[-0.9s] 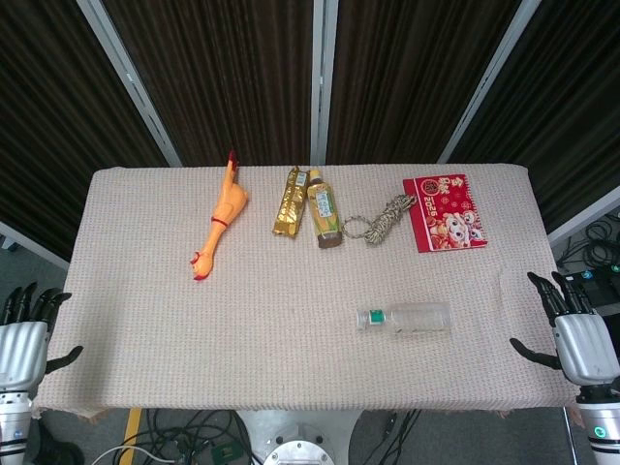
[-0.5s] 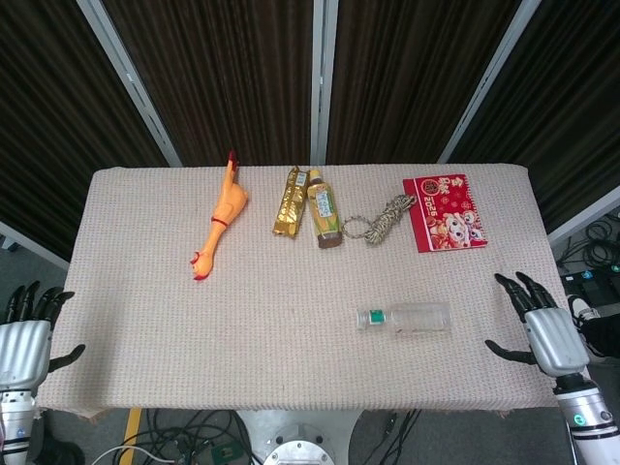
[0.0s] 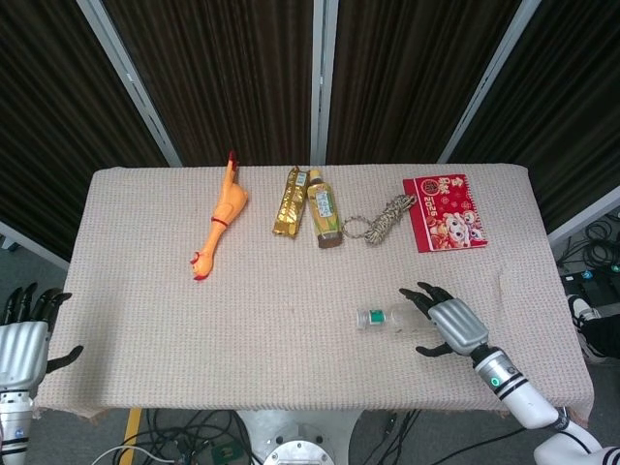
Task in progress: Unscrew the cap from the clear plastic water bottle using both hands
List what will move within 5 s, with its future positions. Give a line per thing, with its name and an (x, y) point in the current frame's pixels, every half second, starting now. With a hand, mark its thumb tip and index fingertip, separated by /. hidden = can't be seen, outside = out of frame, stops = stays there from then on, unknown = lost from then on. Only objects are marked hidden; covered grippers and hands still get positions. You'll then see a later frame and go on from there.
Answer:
clear plastic water bottle: (407, 318) (407, 318) (369, 310) (323, 306) (292, 299) (295, 298) (300, 298) (299, 300) stops
white bottle cap: (361, 320) (361, 320) (320, 313) (270, 310) (239, 303) (243, 299) (247, 299) (246, 301) (249, 301) (249, 302) (248, 306)
left robot hand: (82, 347)/(71, 294) (80, 347)/(70, 294) (112, 330)/(108, 277) (156, 318)/(159, 264) (203, 318)/(209, 263) (232, 314)/(241, 261) (244, 313)/(255, 260) (251, 315)/(263, 261) (253, 315)/(264, 261) (252, 319)/(264, 266) (251, 319)/(264, 267)
right robot hand: (417, 348)/(399, 290) (416, 335)/(400, 291) (378, 326)/(364, 289) (333, 321)/(318, 288) (303, 314)/(288, 282) (306, 312)/(292, 280) (310, 312)/(295, 280) (309, 314)/(294, 282) (310, 315)/(296, 283) stops

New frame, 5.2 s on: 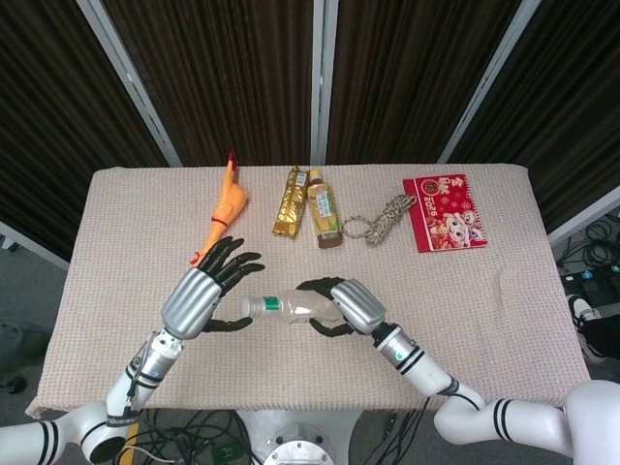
clear plastic water bottle: (300, 306) (302, 305) (301, 305) (306, 301) (306, 301) (306, 301) (307, 301) (319, 296) (348, 285) (339, 290) (339, 291)
white bottle cap: (248, 308) (250, 306) (249, 307) (253, 301) (253, 301) (253, 301) (252, 301) (241, 298) (212, 298) (226, 308) (229, 304)
left robot hand: (251, 320)/(264, 267) (249, 320)/(262, 266) (251, 321)/(264, 270) (247, 322)/(257, 284) (248, 316)/(256, 290) (250, 314)/(257, 291) (249, 313)/(256, 290) (238, 311)/(245, 288) (206, 309)/(214, 284) (196, 312)/(206, 272) (149, 308)/(146, 258)
right robot hand: (310, 320)/(295, 289) (312, 319)/(298, 288) (311, 319)/(297, 288) (316, 315)/(301, 284) (316, 315)/(301, 284) (316, 316)/(301, 284) (316, 314)/(302, 283) (329, 310)/(315, 279) (359, 298)/(346, 268) (353, 305)/(335, 268) (388, 308)/(374, 258)

